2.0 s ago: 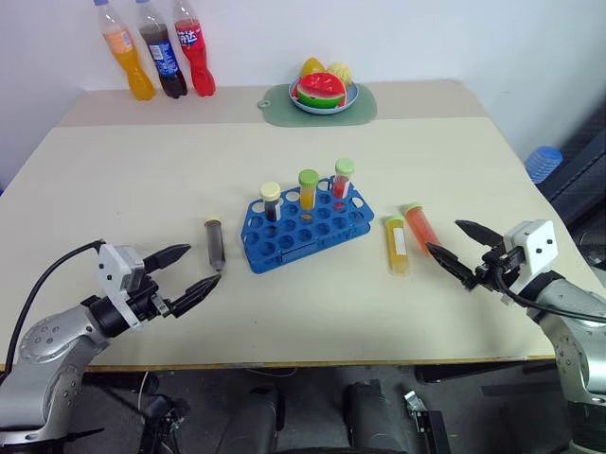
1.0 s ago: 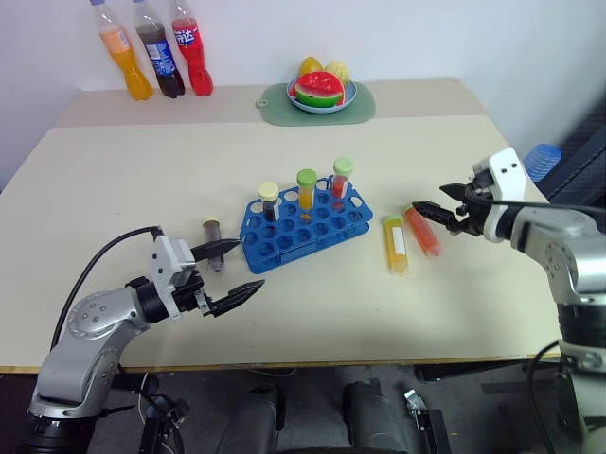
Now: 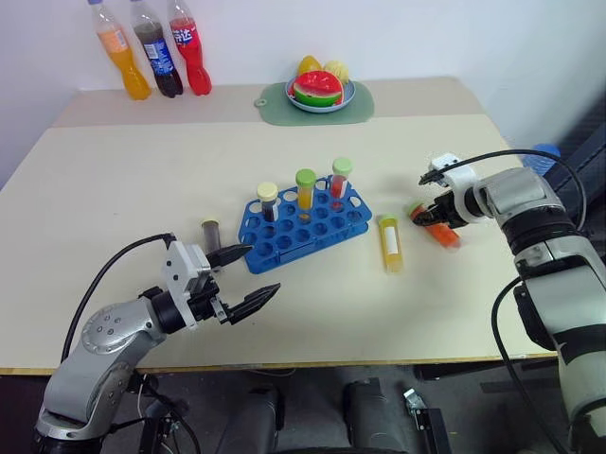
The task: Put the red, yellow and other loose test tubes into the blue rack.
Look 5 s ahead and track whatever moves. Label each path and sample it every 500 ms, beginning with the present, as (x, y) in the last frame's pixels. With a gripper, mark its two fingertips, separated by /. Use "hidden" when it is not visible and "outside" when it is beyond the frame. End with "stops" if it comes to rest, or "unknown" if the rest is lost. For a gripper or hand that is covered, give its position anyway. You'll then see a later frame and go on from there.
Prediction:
red liquid test tube with green cap: (434, 225) (430, 204) (357, 176) (352, 188) (351, 191) (357, 204) stops
yellow liquid test tube with green cap: (391, 244) (391, 244) (391, 244) (391, 244) (385, 244) (388, 244) (392, 244) (404, 245) (410, 247) (369, 218) (328, 200)
left gripper: (254, 246)/(281, 284) (259, 247)/(282, 289) (259, 241)/(281, 280) (252, 247)/(272, 286) (244, 252)/(264, 290) (275, 255)/(292, 301) (314, 259)/(327, 313) (322, 264)/(337, 318) (295, 249)/(313, 292) (277, 218)/(304, 248) (261, 223)/(291, 247)
right gripper: (413, 221)/(424, 213) (407, 200)/(424, 186) (342, 161)/(367, 154) (339, 173)/(364, 169) (336, 181)/(363, 176) (347, 209)/(379, 200) (370, 228)/(398, 218) (385, 236)/(400, 228) (390, 240)/(404, 231) (351, 211)/(373, 199) (313, 187)/(338, 180)

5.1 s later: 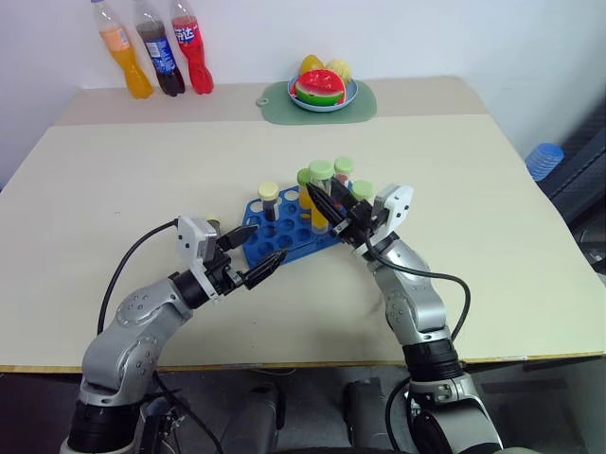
yellow liquid test tube with green cap: (320, 197) (316, 203) (320, 203) (324, 219) (324, 219) (324, 219) (324, 219) (326, 219) (332, 219) stops
dark liquid test tube with cream cap: (214, 244) (214, 244) (214, 244) (214, 244) (214, 244) (214, 244) (205, 246) (216, 239) (276, 212) (307, 219) (304, 220)
left gripper: (258, 226)/(288, 250) (258, 230)/(287, 258) (255, 235)/(283, 261) (254, 234)/(283, 261) (194, 215)/(233, 215) (214, 230)/(231, 235) (208, 227)/(220, 232) (217, 218)/(227, 226) (276, 191)/(294, 204) (306, 200)/(322, 216) (302, 198)/(323, 216)
right gripper: (306, 184)/(331, 178) (302, 192)/(325, 187) (307, 194)/(329, 189) (302, 212)/(332, 194) (331, 253)/(356, 216) (347, 263)/(355, 207) (349, 270)/(359, 218) (349, 264)/(361, 214) (357, 254)/(373, 209) (374, 253)/(393, 209) (370, 250)/(390, 206)

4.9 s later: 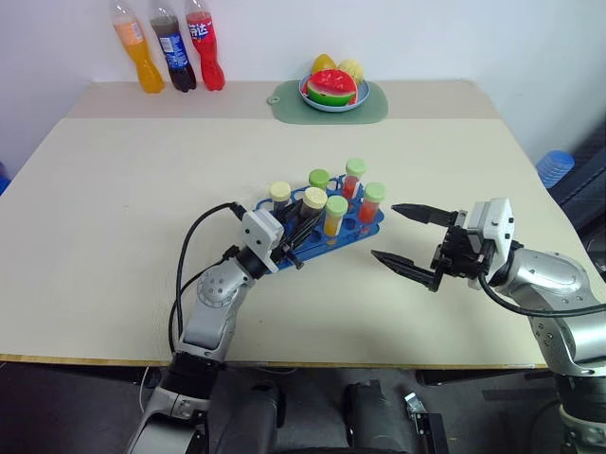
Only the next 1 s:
dark liquid test tube with cream cap: (307, 218) (294, 232) (294, 232)
left gripper: (305, 200)/(322, 214) (292, 193)/(327, 225) (223, 226)/(256, 253)
right gripper: (370, 251)/(390, 206) (368, 250)/(390, 207) (384, 271)/(407, 234)

